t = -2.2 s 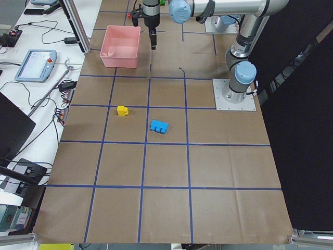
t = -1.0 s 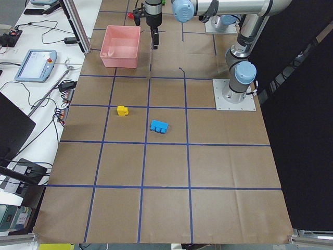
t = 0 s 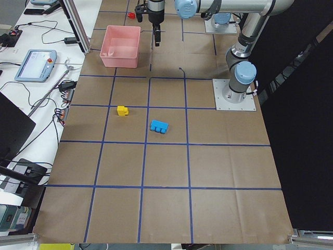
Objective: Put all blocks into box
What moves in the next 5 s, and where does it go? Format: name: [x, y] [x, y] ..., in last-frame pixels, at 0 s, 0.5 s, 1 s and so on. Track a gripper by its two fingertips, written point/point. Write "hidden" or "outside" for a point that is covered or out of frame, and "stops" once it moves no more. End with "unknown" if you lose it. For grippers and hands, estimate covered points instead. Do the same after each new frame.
blue toy block: [159, 127] [159, 127] [159, 127] [159, 127] [159, 127] [159, 127] [159, 127] [159, 126] [159, 124] [154, 111] [148, 94]
robot's left gripper: [157, 46]/[156, 36] [157, 48]/[155, 37] [156, 64]/[156, 52] [151, 87]/[155, 75] [150, 104]/[156, 92] [153, 123]/[159, 111] [154, 131]/[160, 119] [156, 133]/[161, 121] [157, 131]/[160, 123] [156, 119]/[157, 117] [151, 104]/[152, 102]
robot's right gripper: outside outside outside outside [163, 3]/outside [165, 3]/outside [164, 3]/[162, 0] outside outside outside outside

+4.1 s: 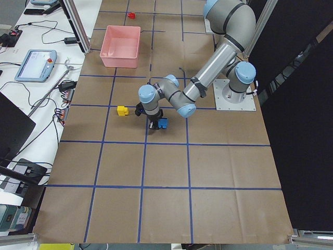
blue toy block: [159, 123] [153, 106] [147, 89] [140, 71] [130, 52] [127, 46] [127, 49] hidden hidden [130, 47] [130, 47]
green toy block: hidden hidden hidden [142, 1] [142, 1] [142, 1] [140, 2] [136, 5] [132, 9] [126, 29] [126, 34]
robot's left gripper: [157, 128]/[160, 124] [154, 115]/[155, 113] [149, 98]/[150, 96] [140, 76]/[140, 74] [132, 57]/[132, 54] [122, 46]/[122, 43] [123, 48]/[122, 37] [120, 62]/[119, 50] [116, 89]/[118, 77] [116, 107]/[118, 95] [118, 113]/[121, 101]
robot's right gripper: outside outside [143, 0]/outside [144, 2]/outside [144, 3]/outside [144, 3]/outside [144, 3]/outside [141, 2]/outside [133, 12]/[136, 9] [127, 33]/[130, 29] [125, 36]/[128, 31]

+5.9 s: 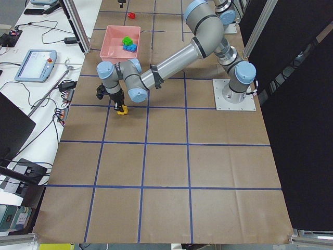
yellow toy block: [122, 110] [120, 82] [118, 55] hidden hidden hidden hidden hidden hidden hidden hidden
red toy block: [131, 16] hidden hidden hidden hidden hidden hidden [126, 2] [129, 16] [130, 29] [127, 32]
robot's left gripper: [123, 111]/[124, 107] [118, 88]/[119, 83] [119, 56]/[120, 51] [123, 48]/[124, 44] [123, 48]/[126, 38] [135, 44]/[137, 35] [150, 38]/[152, 28] [153, 35]/[154, 25] stops
robot's right gripper: [123, 9]/[126, 4] [128, 7]/[130, 1] [131, 15]/[133, 10] [130, 19]/[132, 14] [132, 19]/[134, 14] [134, 17]/[135, 15] [131, 11]/[132, 8] [129, 4]/[131, 1] [130, 20]/[132, 17] [131, 34]/[134, 30] [129, 36]/[133, 28]

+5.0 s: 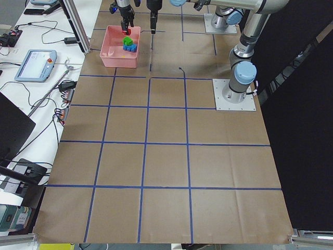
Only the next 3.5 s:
red toy block: [127, 32] [128, 34] [129, 37] stops
robot's right gripper: [129, 36]/[133, 28] [133, 38]/[132, 31] [132, 35]/[132, 28] [131, 31]/[133, 24] [136, 12]/[138, 5] outside outside outside

